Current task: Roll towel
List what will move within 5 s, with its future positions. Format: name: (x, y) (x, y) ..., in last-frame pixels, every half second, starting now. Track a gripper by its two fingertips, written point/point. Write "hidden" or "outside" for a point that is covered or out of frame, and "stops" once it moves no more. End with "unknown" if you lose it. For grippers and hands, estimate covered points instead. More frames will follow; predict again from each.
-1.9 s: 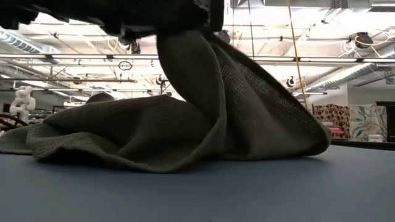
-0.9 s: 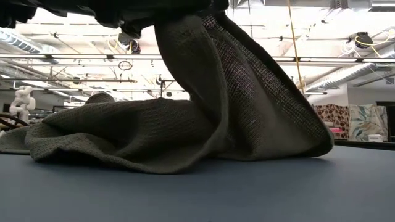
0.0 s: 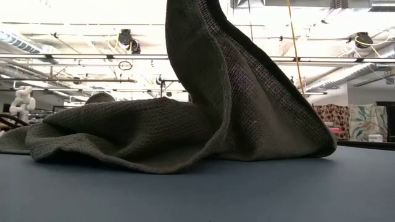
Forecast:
dark green waffle towel: (199, 111) (201, 108) (201, 101) (197, 95) (186, 83) (187, 75) (190, 69) (193, 63) (203, 65) (215, 68) (219, 70)
robot's right gripper: outside outside outside (328, 103)/(319, 91) (304, 87)/(303, 86) outside outside outside outside outside outside

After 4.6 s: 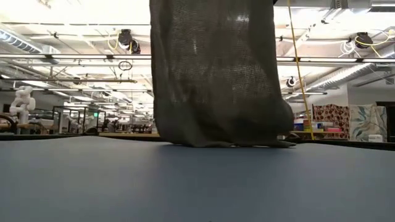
dark green waffle towel: (217, 69) (219, 70) (221, 71) (224, 69) (208, 68) (200, 69) (200, 77) (197, 86) (200, 96) (197, 97) (194, 102)
robot's left gripper: outside outside outside outside outside outside outside outside (91, 26)/(91, 26) (96, 8)/(95, 7) (108, 9)/(107, 9)

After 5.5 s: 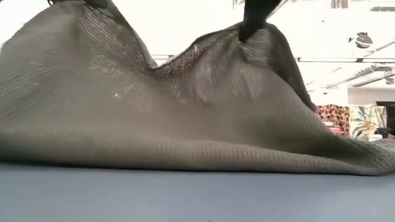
dark green waffle towel: (172, 108) (194, 89) (196, 89) (197, 89) (196, 142) (188, 142) stops
robot's left gripper: (106, 3)/(106, 2) outside outside outside outside (26, 6)/(26, 6) (30, 8)/(30, 7) (32, 10)/(32, 9) (31, 10)/(31, 9) (34, 13)/(33, 13) (33, 16)/(33, 15)
robot's right gripper: (245, 40)/(245, 40) outside outside outside outside outside outside outside outside outside outside

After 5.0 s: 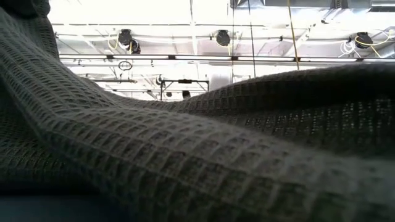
dark green waffle towel: (188, 143) (193, 136) (197, 112) (197, 90) (197, 81) (196, 89) (194, 100) (190, 110) (185, 117) (195, 110) (197, 110)
robot's left gripper: (33, 16)/(33, 15) (33, 18)/(33, 18) (34, 7)/(34, 6) outside outside outside (113, 8)/(114, 8) (109, 23)/(109, 22) (105, 45)/(106, 45) (118, 23)/(118, 22) (122, 32)/(122, 31)
robot's right gripper: outside outside outside outside outside outside outside (309, 22)/(309, 22) (299, 41)/(299, 41) (332, 16)/(332, 16) (324, 14)/(324, 14)

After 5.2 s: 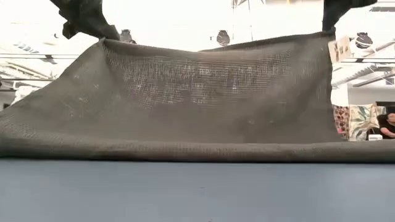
dark green waffle towel: (194, 111) (192, 117) (181, 125) (163, 129) (153, 132) (153, 132) (153, 132) (153, 132) (154, 132) (160, 131) (177, 122)
robot's left gripper: (118, 43)/(118, 43) (117, 57)/(117, 57) (112, 66)/(112, 66) (112, 66)/(112, 66) (113, 65)/(113, 65) (113, 65)/(113, 65) (113, 65)/(113, 65) (113, 65)/(113, 65) (113, 65)/(113, 65) (114, 65)/(114, 64) (134, 40)/(134, 40)
robot's right gripper: (327, 31)/(327, 31) (313, 43)/(313, 43) (315, 67)/(315, 67) (304, 66)/(304, 66) (272, 76)/(274, 78) (254, 109)/(262, 115) (249, 132)/(258, 137) (253, 141)/(258, 143) (256, 146)/(256, 147) (258, 117)/(258, 117) (298, 56)/(298, 56)

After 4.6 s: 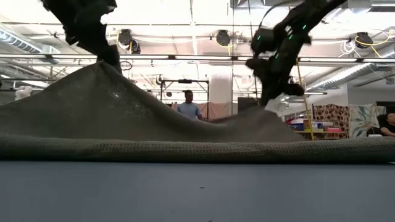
dark green waffle towel: (164, 130) (180, 120) (182, 122) (184, 124) (216, 117) (193, 125) (187, 128) (186, 131) (187, 131) (186, 133) (184, 135)
robot's left gripper: (117, 62)/(117, 62) (133, 36)/(133, 36) (123, 37)/(124, 37) (120, 54)/(120, 54) (120, 53)/(120, 53) (113, 60)/(113, 60) (113, 68)/(113, 68) (112, 83)/(112, 83) (116, 82)/(116, 83) (115, 85)/(115, 85) (118, 90)/(119, 90)
robot's right gripper: (262, 107)/(262, 107) (304, 46)/(304, 46) (310, 47)/(310, 47) (294, 53)/(294, 53) (306, 40)/(306, 40) (301, 67)/(301, 67) (297, 80)/(297, 80) (293, 97)/(293, 97) (290, 89)/(290, 89) (287, 106)/(287, 106) (291, 113)/(291, 113)

